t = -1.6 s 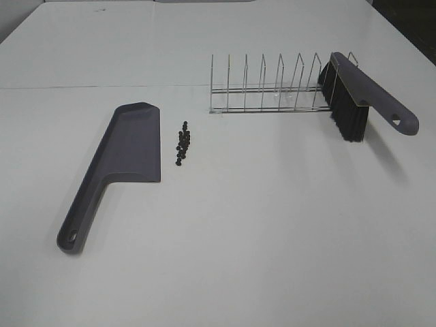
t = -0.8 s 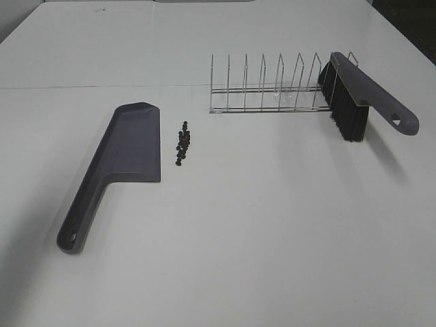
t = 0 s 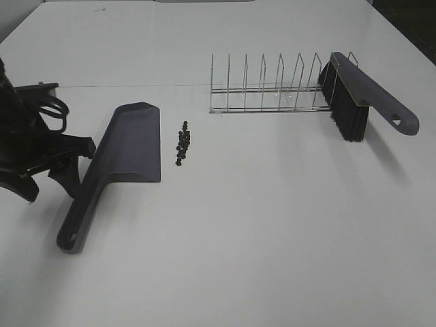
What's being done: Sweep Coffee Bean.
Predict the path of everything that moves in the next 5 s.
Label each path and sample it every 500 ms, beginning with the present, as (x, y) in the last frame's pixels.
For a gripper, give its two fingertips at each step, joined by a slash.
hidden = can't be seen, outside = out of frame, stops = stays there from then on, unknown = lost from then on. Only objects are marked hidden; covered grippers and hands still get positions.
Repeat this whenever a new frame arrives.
dark gray dustpan: (117, 166) (117, 166) (117, 166) (116, 165) (111, 150) (105, 114) (105, 115) (104, 118) (104, 119) stops
left gripper: (32, 201)/(76, 198) (54, 202)/(95, 198) (63, 209)/(100, 206) (68, 212)/(97, 211) (67, 197)/(91, 197) (60, 166)/(85, 165) (59, 167)/(85, 166) (57, 168)/(83, 168) (56, 169)/(82, 169) stops
right gripper: outside outside outside outside outside outside outside outside (373, 37)/(417, 34) (357, 49)/(393, 45) (346, 74)/(371, 70)

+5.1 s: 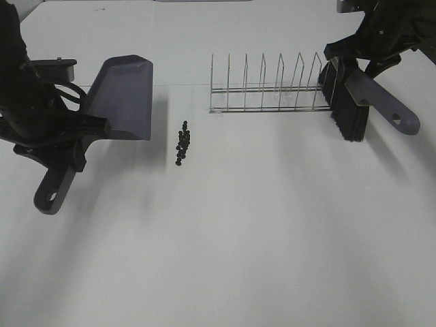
dark gray dustpan: (103, 123) (103, 123) (102, 124) (101, 129) (104, 151) (116, 177) stops
gray brush with black bristles: (361, 98) (365, 94) (378, 68) (408, 33) (394, 90) (350, 127) (281, 140) (219, 156) (192, 153) (210, 102) (252, 82)
dark coffee beans: (183, 143) (183, 143) (183, 143) (183, 143) (183, 143) (183, 143) (183, 143) (178, 146) (148, 155) (137, 158) (137, 158)
left gripper: (54, 170)/(80, 171) (54, 170)/(80, 171) (54, 172)/(80, 172) (53, 175)/(79, 176) (55, 196)/(80, 197) (68, 222)/(91, 224) stops
right gripper: (344, 82)/(367, 78) (345, 89)/(363, 84) (357, 62)/(377, 57) (388, 22)/(410, 16) (372, 82)/(395, 76) (321, 121)/(345, 114) (255, 135)/(277, 128) (194, 151)/(216, 143) (165, 146)/(186, 138) (181, 94)/(204, 85) (223, 73)/(247, 65)

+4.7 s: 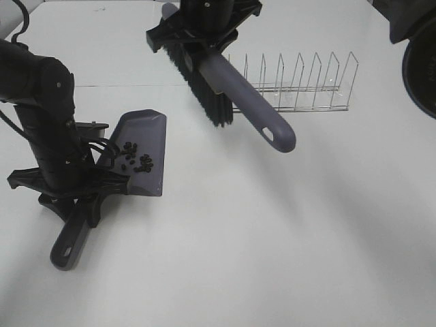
dark gray dustpan: (118, 178) (118, 178) (118, 178) (118, 178) (118, 178) (118, 178) (118, 178) (118, 178) (128, 163) (150, 161) (153, 163)
gray brush with black bristles: (221, 80) (268, 82) (315, 84) (346, 97) (378, 110) (379, 119) (369, 107) (361, 103) stops
dark coffee beans: (137, 158) (137, 158) (137, 158) (137, 158) (137, 158) (137, 158) (137, 158) (137, 158) (145, 144) (163, 143) (166, 146)
left gripper: (71, 224)/(93, 226) (71, 224)/(93, 226) (71, 224)/(93, 226) (71, 224)/(93, 226) (71, 224)/(93, 226) (71, 224)/(93, 226) (71, 224)/(93, 226) (71, 224)/(93, 226) (84, 210)/(107, 211) (108, 206)/(131, 207) (106, 208)/(142, 207)
right gripper: (191, 71)/(215, 63) (239, 74)/(263, 66) (288, 78)/(311, 70) (321, 92)/(344, 84) (354, 106)/(378, 98) (356, 112)/(379, 106) (348, 100)/(370, 95) (342, 91)/(374, 89) (341, 69)/(389, 69) (330, 53)/(383, 53) (307, 80)/(363, 69)

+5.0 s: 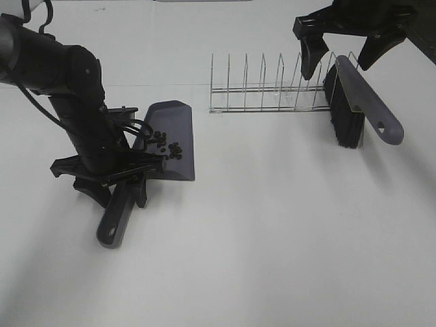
left gripper: (106, 208)/(142, 207) (81, 149)/(122, 154) outside outside outside outside outside outside outside outside outside
right gripper: (307, 80)/(363, 69) (363, 117)/(431, 106) outside outside outside outside outside outside outside outside outside

